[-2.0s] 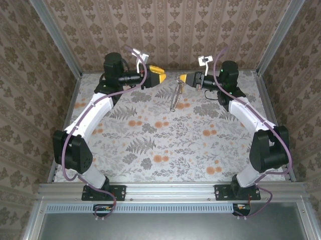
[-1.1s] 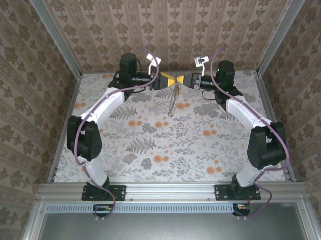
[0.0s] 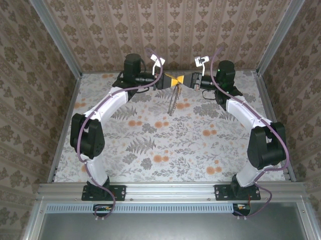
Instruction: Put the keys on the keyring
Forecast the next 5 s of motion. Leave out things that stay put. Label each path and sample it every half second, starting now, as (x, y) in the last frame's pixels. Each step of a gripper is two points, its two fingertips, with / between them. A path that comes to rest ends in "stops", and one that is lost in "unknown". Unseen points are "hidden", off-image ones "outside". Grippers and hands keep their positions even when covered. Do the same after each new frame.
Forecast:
metal key holder with rings: (175, 99) (176, 97) (177, 95) (174, 93) (174, 94) (172, 94) (170, 94) (169, 93) (170, 92) (171, 89) (170, 89)
yellow-headed key: (179, 90) (179, 89) (180, 89) (178, 87) (177, 87) (176, 86) (174, 86) (173, 87) (174, 87) (175, 85) (175, 84)
robot's left gripper: (177, 82)/(178, 82) (177, 82)/(177, 82) (176, 80)/(176, 80) (174, 77)/(174, 77) (174, 76)/(174, 76) (174, 77)/(174, 77) (173, 77)/(173, 77) (174, 78)/(174, 78) (173, 74)/(173, 74) stops
robot's right gripper: (177, 79)/(177, 79) (178, 78)/(178, 78) (188, 82)/(190, 82) (179, 94)/(185, 93) (174, 88)/(179, 86) (175, 84)/(176, 84) (172, 89)/(172, 89) (168, 92)/(171, 91) (186, 78)/(189, 78) (179, 68)/(180, 70) (176, 68)/(176, 69)

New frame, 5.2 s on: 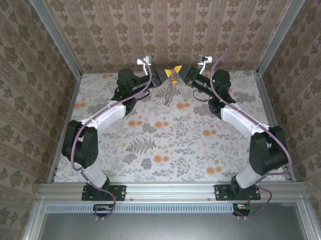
metal key holder with rings: (170, 89) (171, 91) (171, 91) (172, 93) (173, 96) (172, 97) (172, 97) (172, 96) (171, 95) stops
robot's left gripper: (171, 72)/(171, 72) (172, 73)/(172, 73) (172, 73)/(172, 73) (173, 76)/(173, 76) (174, 79)/(174, 79) (174, 79)/(174, 79) (174, 79)/(174, 79) (173, 78)/(173, 78) (173, 77)/(173, 77) stops
robot's right gripper: (176, 68)/(176, 69) (174, 69)/(175, 70) (174, 69)/(175, 70) (178, 73)/(179, 75) (181, 71)/(182, 73) (176, 75)/(177, 76) (176, 76)/(176, 77) (176, 79)/(177, 80) (174, 79)/(175, 79) (174, 76)/(174, 77) (174, 75)/(174, 75)

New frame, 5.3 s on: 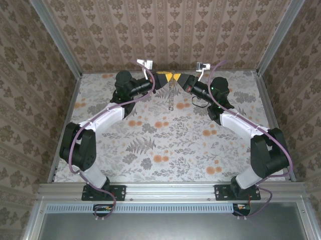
metal key holder with rings: (172, 92) (174, 96) (173, 97) (173, 96) (173, 96) (173, 96) (173, 96) (172, 95) (173, 95) (176, 96) (173, 100)
yellow-headed key: (173, 85) (175, 88) (175, 89) (175, 90) (176, 90) (176, 89) (176, 89) (175, 88) (174, 87) (175, 88) (174, 91)
robot's left gripper: (172, 75)/(172, 75) (173, 77)/(173, 77) (174, 78)/(174, 78) (173, 79)/(173, 79) (173, 79)/(173, 79) (173, 79)/(173, 79) (173, 79)/(173, 79) (173, 79)/(173, 79) (172, 77)/(172, 78) (156, 69)/(158, 71) (161, 72)/(162, 73)
robot's right gripper: (174, 75)/(174, 76) (175, 73)/(175, 74) (175, 73)/(175, 74) (177, 77)/(177, 77) (177, 77)/(177, 78) (178, 79)/(178, 80) (177, 79)/(178, 80) (175, 79)/(175, 79) (176, 78)/(176, 78) (174, 79)/(175, 79) (173, 83)/(173, 83)

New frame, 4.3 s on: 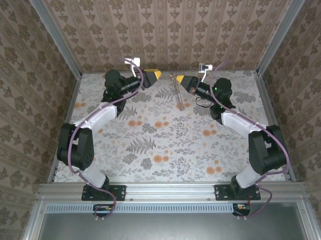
metal key holder with rings: (178, 94) (173, 99) (173, 100) (173, 100) (173, 101) (172, 100) stops
robot's left gripper: (159, 72)/(161, 73) (159, 69)/(160, 70) (167, 78)/(167, 79) (170, 81)/(170, 82) stops
robot's right gripper: (177, 78)/(177, 78) (173, 82)/(173, 82) (173, 83)/(173, 83) (173, 82)/(173, 82) (173, 83)/(173, 83) (173, 83)/(173, 83) (176, 81)/(178, 81) (178, 81)/(179, 81) (176, 81)/(177, 81) (177, 81)/(177, 81) (173, 86)/(173, 86)

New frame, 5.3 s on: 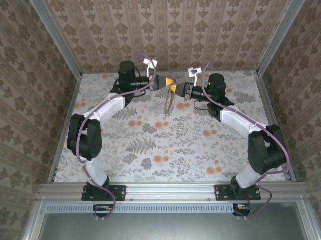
metal key holder with rings: (170, 99) (170, 96) (171, 94) (171, 93) (172, 93) (166, 94) (164, 94) (166, 91) (172, 92) stops
robot's left gripper: (172, 81)/(172, 81) (171, 78)/(171, 78) (171, 76)/(171, 76) (171, 74)/(171, 74) (170, 73)/(170, 73) (171, 76)/(171, 76) (171, 77)/(171, 77) (169, 73)/(169, 73) (174, 74)/(174, 74) stops
robot's right gripper: (171, 87)/(171, 87) (181, 83)/(183, 83) (178, 83)/(180, 84) (171, 85)/(172, 85) (172, 85)/(172, 85) (168, 89)/(168, 89) (167, 89)/(168, 90) (180, 86)/(183, 86) (179, 74)/(181, 76) (178, 71)/(179, 72) (176, 70)/(177, 71)

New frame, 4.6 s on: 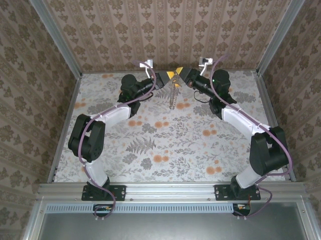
yellow-headed key: (177, 86) (176, 86) (176, 86) (176, 86) (175, 86) (173, 87) stops
robot's left gripper: (173, 74)/(173, 74) (173, 73)/(173, 73) (173, 73)/(173, 73) (173, 73)/(173, 73) (173, 73)/(173, 73) (170, 72)/(171, 72) (161, 71)/(162, 72) (164, 75)/(165, 75) stops
robot's right gripper: (177, 70)/(178, 71) (176, 70)/(177, 71) (176, 70)/(177, 72) (175, 71)/(176, 72) (175, 72)/(175, 72) (174, 73)/(175, 73) (173, 72)/(174, 72) (171, 75)/(171, 75) stops

